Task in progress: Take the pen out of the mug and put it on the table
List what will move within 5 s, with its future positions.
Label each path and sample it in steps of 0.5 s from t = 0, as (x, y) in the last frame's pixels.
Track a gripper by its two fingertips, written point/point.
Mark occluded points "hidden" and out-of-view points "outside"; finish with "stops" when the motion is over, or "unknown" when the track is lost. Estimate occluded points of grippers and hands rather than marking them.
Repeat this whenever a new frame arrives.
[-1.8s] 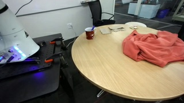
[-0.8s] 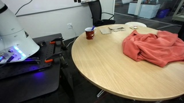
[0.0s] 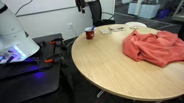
gripper: (84, 13)/(80, 11) (84, 15)/(80, 13) (86, 21)/(83, 19) (88, 25)/(86, 22) (89, 27)/(87, 25) (89, 28)/(88, 26) (90, 28)/(89, 27) (91, 29)/(90, 28) (92, 30)/(91, 29) (93, 31)/(92, 30) (93, 31)/(92, 30)

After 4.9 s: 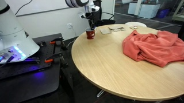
white pen with blue cap: (91, 31) (91, 31) (90, 27) (89, 20) (92, 13) (99, 11) (106, 18) (105, 30) (103, 38) (103, 42) (104, 43)
gripper: (93, 31)/(92, 30) (93, 30)/(92, 29) (92, 26)/(91, 25) (91, 18)/(90, 18) (93, 9)/(93, 9) (103, 5)/(102, 5) (110, 16)/(109, 15) (108, 29)/(107, 28) (105, 37)/(104, 36) (106, 40)/(104, 38) (108, 39)/(103, 35)

